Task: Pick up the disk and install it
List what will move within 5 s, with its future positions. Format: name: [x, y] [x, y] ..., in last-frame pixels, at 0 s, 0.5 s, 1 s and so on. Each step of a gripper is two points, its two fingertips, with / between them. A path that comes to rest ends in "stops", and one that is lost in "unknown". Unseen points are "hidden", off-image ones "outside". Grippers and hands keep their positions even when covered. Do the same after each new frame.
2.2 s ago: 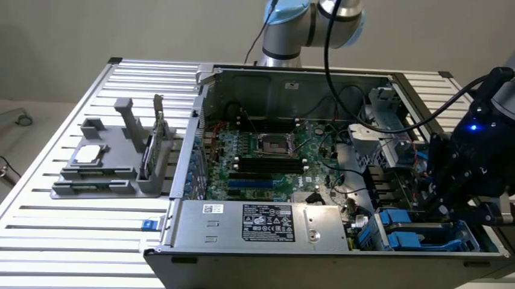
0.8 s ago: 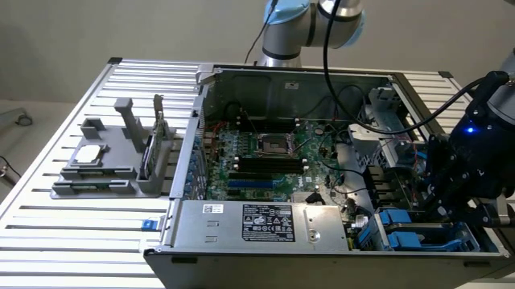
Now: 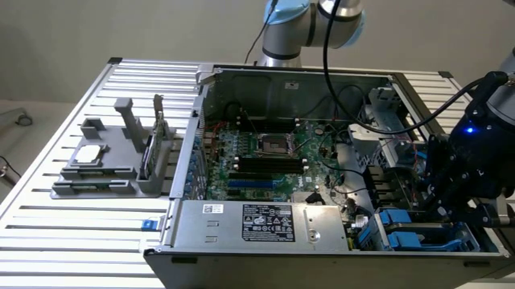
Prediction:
gripper: [432, 215]/[430, 211] [432, 215]/[430, 211] [435, 219]/[428, 206] [437, 217]/[429, 203] [437, 214]/[430, 200] [436, 212]/[428, 198] [432, 210]/[424, 196] [427, 210]/[420, 196] stops

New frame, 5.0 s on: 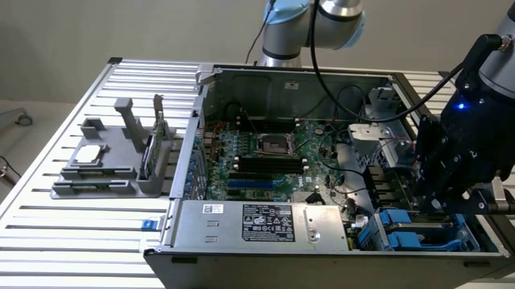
gripper: [427, 209]/[419, 195] [423, 204]/[416, 190] [424, 200]/[417, 186] [426, 199]/[419, 186] [425, 197]/[418, 184] [424, 196]/[417, 183] [425, 196]/[418, 183] [425, 196]/[418, 182] [426, 196]/[419, 183] [425, 195]/[420, 184] [423, 192]/[421, 188]

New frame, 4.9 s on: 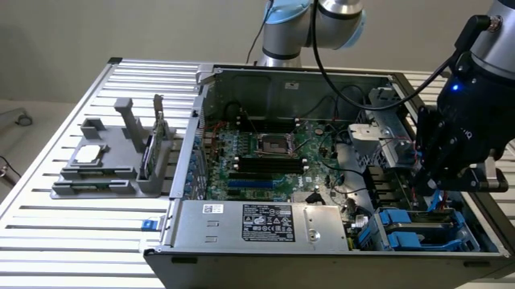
gripper: [423, 192]/[421, 188] [423, 192]/[421, 189] [421, 194]/[419, 190] [420, 196]/[419, 193] [421, 199]/[419, 196] [422, 205]/[420, 201] [422, 210]/[421, 206] [422, 213]/[421, 209] stops

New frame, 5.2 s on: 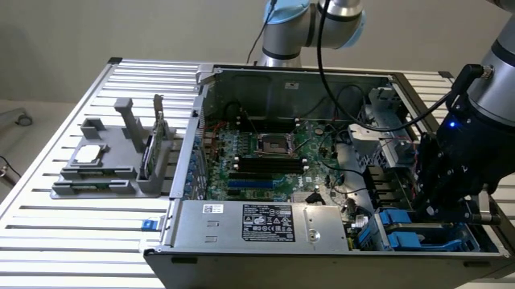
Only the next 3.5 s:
gripper: [423, 215]/[421, 211] [426, 218]/[421, 205] [428, 217]/[423, 203] [421, 216]/[415, 203] [421, 210]/[415, 196] [421, 209]/[416, 196] [419, 202]/[418, 202] [419, 202]/[418, 202]

